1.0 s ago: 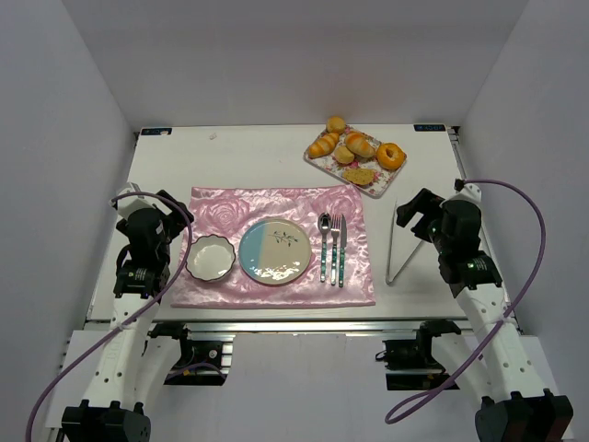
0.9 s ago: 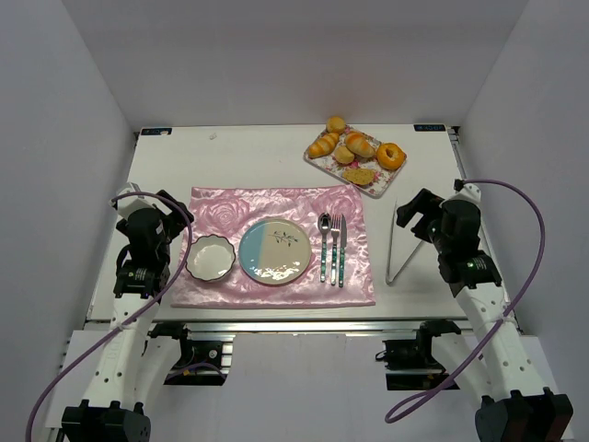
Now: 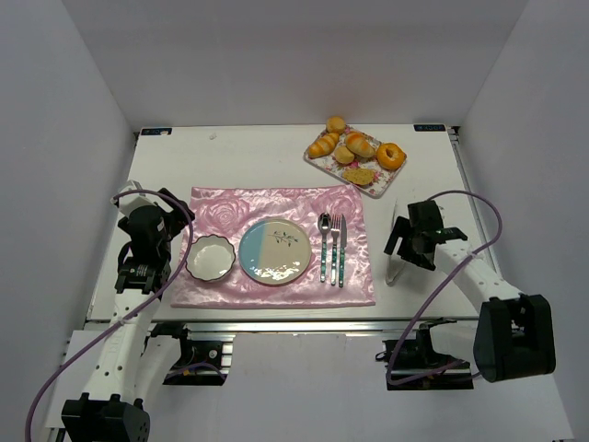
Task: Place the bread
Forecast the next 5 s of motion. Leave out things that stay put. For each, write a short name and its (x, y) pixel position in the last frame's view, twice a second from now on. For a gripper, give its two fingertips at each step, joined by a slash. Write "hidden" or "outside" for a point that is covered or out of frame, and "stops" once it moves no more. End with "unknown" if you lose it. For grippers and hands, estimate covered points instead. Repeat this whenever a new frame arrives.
metal tongs: (406, 242) (402, 239) (402, 216) (392, 197) (381, 194) (383, 190) (385, 175) (377, 183) (333, 231) (323, 257) (347, 236)
slice of bread: (359, 175) (359, 175) (359, 175) (359, 175) (360, 174) (363, 169) (364, 155) (346, 162) (284, 213) (273, 245) (278, 252)
robot's right gripper: (390, 252)/(418, 263) (391, 245)/(417, 257) (402, 234)/(412, 238) (386, 195)/(398, 197) (375, 198)/(389, 200) (379, 196)/(386, 198) (384, 176)/(388, 177) (379, 183)/(384, 184) (328, 241)/(332, 240) (319, 265)/(326, 263) (339, 241)/(351, 240)

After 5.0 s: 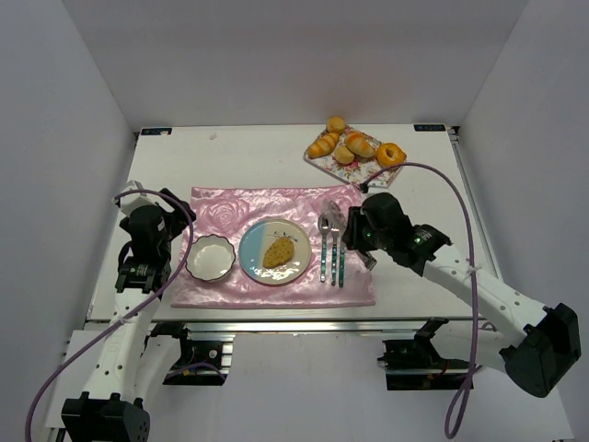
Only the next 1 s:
metal tongs: (349, 234) (405, 230) (405, 236)
robot's right gripper: (345, 237)/(356, 237) (401, 233)/(415, 238) (396, 214)/(425, 225)

